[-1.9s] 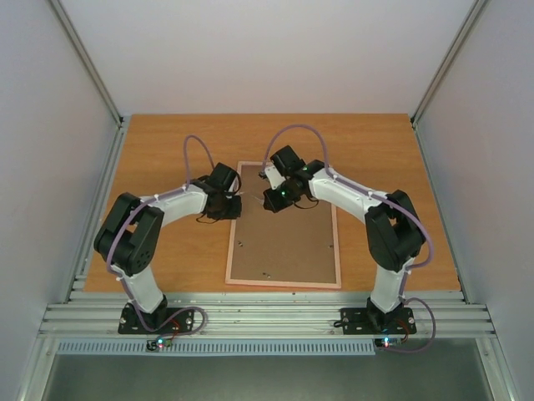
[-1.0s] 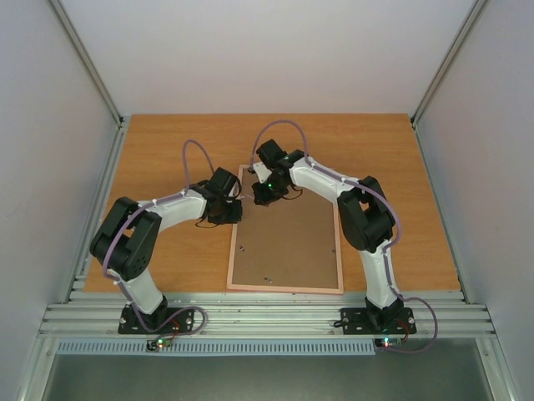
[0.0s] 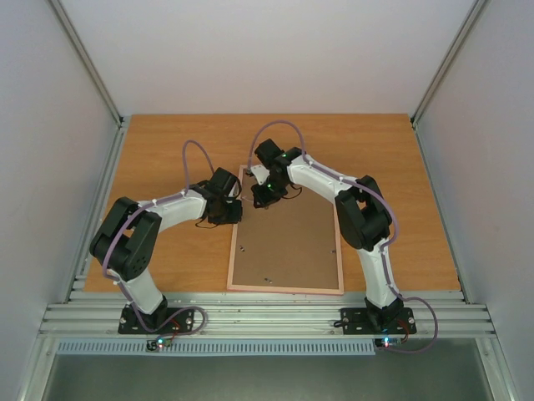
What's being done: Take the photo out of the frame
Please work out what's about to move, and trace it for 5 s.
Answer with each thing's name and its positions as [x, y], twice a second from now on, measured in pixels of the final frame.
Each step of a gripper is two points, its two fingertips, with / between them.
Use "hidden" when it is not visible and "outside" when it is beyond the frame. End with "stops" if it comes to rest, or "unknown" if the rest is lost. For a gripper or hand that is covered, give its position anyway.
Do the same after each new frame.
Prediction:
pink wooden picture frame: [286, 228] [286, 229] [286, 229] [286, 230] [286, 231] [286, 231] [286, 231] [284, 230] [257, 222] [254, 219] [258, 220]
small clear screwdriver: [254, 201] [254, 203] [259, 206] [267, 206] [282, 211] [288, 213] [290, 214] [292, 217] stops
robot's left gripper: [238, 219]/[242, 219] [238, 220]/[242, 219] [238, 220]/[242, 220] [237, 221]/[241, 221] [236, 216]/[243, 216] [237, 215]/[244, 215] [235, 216]/[242, 216] [235, 215]/[239, 214] [206, 224]/[209, 222] [199, 237]/[202, 234] [215, 245]/[218, 242]
robot's right gripper: [255, 207]/[256, 206] [256, 209]/[258, 207] [261, 212]/[262, 210] [268, 213]/[270, 211] [285, 219]/[287, 217] [289, 220]/[291, 218] [291, 221]/[293, 219] [292, 224]/[294, 222] stops

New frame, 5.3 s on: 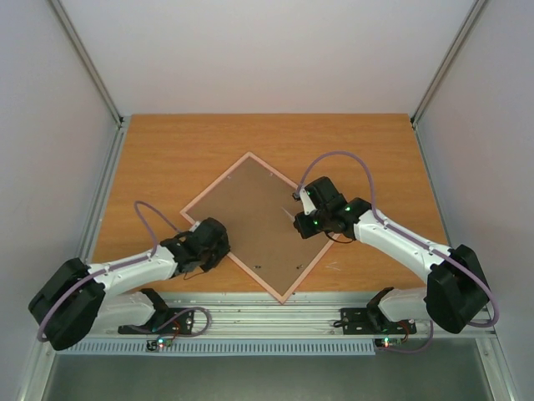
pink wooden picture frame: [264, 221] [264, 221] [264, 221] [264, 221] [264, 221] [270, 215] [278, 209] [281, 216] [286, 218] stops
small clear screwdriver: [294, 218] [293, 219] [293, 220] [293, 221] [293, 221] [292, 221] [287, 221] [278, 219] [258, 217] [248, 216] [243, 214]
robot's left gripper: [224, 252]/[229, 247] [209, 238]/[223, 231] [194, 200]/[217, 199] [196, 191]/[217, 191] [204, 189]/[219, 189] [208, 192]/[216, 191] [208, 208]/[213, 207] [215, 227]/[220, 226] [222, 235]/[227, 234] stops
robot's right gripper: [295, 226]/[297, 224] [295, 227]/[297, 224] [294, 228]/[296, 226] [294, 228]/[296, 225] [293, 228]/[295, 226] [293, 228]/[295, 226] [291, 230]/[293, 228] [279, 225]/[280, 223] [258, 224]/[259, 222] [247, 222]/[249, 220] [242, 220]/[244, 218]

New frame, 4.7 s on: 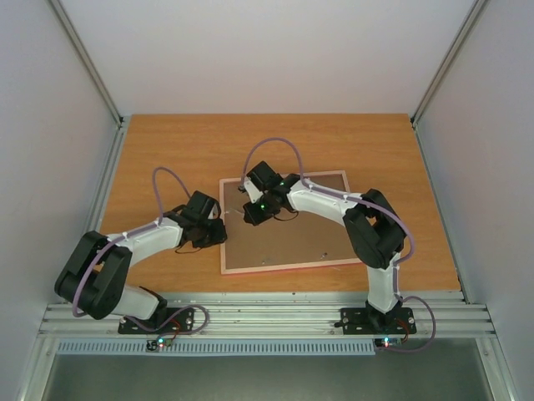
pink wooden picture frame: [289, 221] [289, 221] [289, 221] [289, 221] [289, 221] [289, 221] [289, 221] [289, 221] [287, 221] [275, 224] [262, 212]
small clear screwdriver: [245, 215] [241, 213] [240, 215] [240, 217] [245, 220] [253, 222] [277, 217] [284, 212] stops
robot's left gripper: [224, 239]/[229, 238] [224, 239]/[229, 238] [224, 239]/[229, 238] [224, 239]/[229, 238] [224, 239]/[229, 238] [221, 242]/[229, 240] [214, 218]/[228, 216] [216, 203]/[227, 201] [222, 202]/[225, 201] [205, 223]/[208, 221] [198, 235]/[200, 233]
robot's right gripper: [245, 221]/[247, 219] [241, 219]/[242, 217] [240, 222]/[241, 220] [240, 224]/[242, 222] [245, 229]/[246, 227] [253, 230]/[254, 228] [280, 223]/[282, 221] [288, 217]/[290, 215] stops

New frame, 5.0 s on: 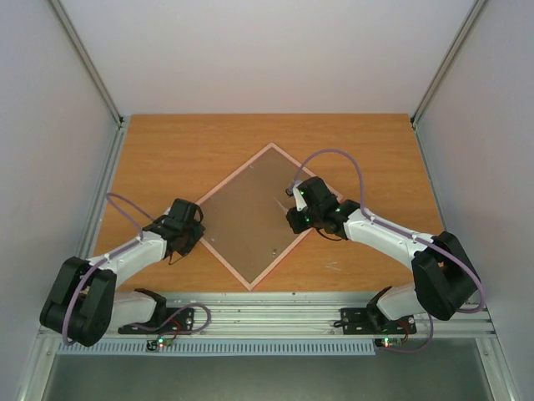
pink wooden picture frame: [261, 211] [262, 211] [262, 211] [263, 212] [264, 212] [267, 213] [276, 215] [281, 217] [272, 208] stops
small clear screwdriver: [286, 211] [285, 212] [285, 214] [285, 214] [285, 214] [285, 215] [284, 214] [283, 216] [278, 217] [264, 222] [253, 226]
robot's left gripper: [198, 235]/[200, 233] [189, 234]/[203, 222] [181, 201]/[205, 194] [187, 206]/[208, 200] [191, 209]/[207, 204] [197, 214]/[208, 209] [209, 226]/[221, 223] [217, 234]/[223, 233] [212, 238]/[217, 237] [221, 245]/[225, 245] [225, 247]/[228, 246]
robot's right gripper: [287, 218]/[289, 216] [287, 219]/[289, 217] [286, 220]/[288, 218] [286, 221]/[288, 218] [286, 221]/[288, 218] [286, 221]/[288, 218] [286, 221]/[288, 219] [283, 222]/[285, 220] [279, 223]/[281, 221] [264, 226]/[265, 224] [250, 232]/[252, 230]

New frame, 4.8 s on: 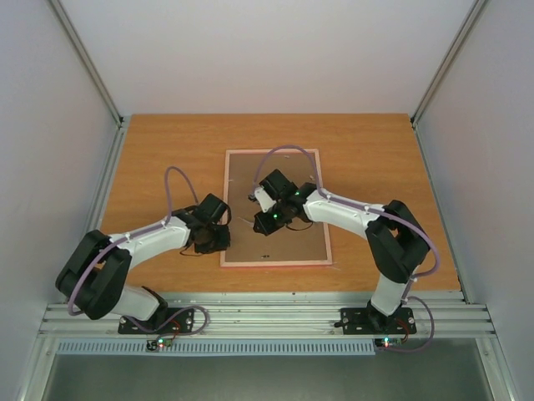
pink wooden picture frame: [275, 206] [275, 206] [275, 206] [275, 206] [275, 207] [272, 211] [270, 215] [270, 215] [272, 216] [276, 219] [280, 222]
small clear screwdriver: [255, 225] [251, 228] [247, 230] [245, 233] [248, 235] [251, 235] [254, 232] [259, 227] [260, 220] [257, 211] [254, 204]
robot's left gripper: [225, 247]/[228, 246] [225, 247]/[228, 246] [225, 247]/[229, 246] [225, 247]/[229, 246] [225, 247]/[229, 246] [221, 255]/[225, 254] [210, 242]/[222, 240] [214, 217]/[226, 215] [216, 215]/[225, 215] [222, 216]/[226, 216] [232, 220]/[235, 220]
robot's right gripper: [255, 231]/[256, 229] [246, 234]/[247, 232] [244, 238]/[245, 236] [245, 240]/[246, 237] [249, 242]/[250, 240] [251, 243]/[252, 240] [253, 239]/[254, 237] [260, 234]/[262, 232] [264, 232]/[265, 229] [262, 225]/[263, 223] [255, 211]/[257, 209]

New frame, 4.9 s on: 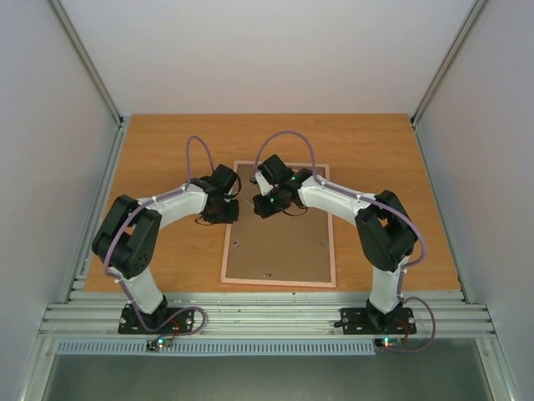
small clear screwdriver: [255, 205] [252, 203] [250, 201] [249, 200] [251, 204] [265, 207] [300, 205] [334, 204] [354, 210] [360, 219] [364, 223]
robot's left gripper: [231, 219]/[235, 219] [232, 221]/[236, 221] [232, 221]/[236, 221] [232, 222]/[236, 222] [232, 222]/[236, 222] [232, 222]/[236, 222] [229, 215]/[238, 215] [207, 215]/[224, 214] [209, 229]/[228, 227] [215, 241]/[233, 238] [217, 247]/[235, 244]
robot's right gripper: [256, 212]/[257, 210] [251, 204]/[253, 202] [248, 205]/[250, 204] [248, 206]/[250, 205] [250, 211]/[252, 209] [254, 215]/[256, 213] [275, 213]/[277, 211] [332, 203]/[335, 202] [362, 212]/[365, 212] [359, 218]/[365, 218] [350, 214]/[361, 214]

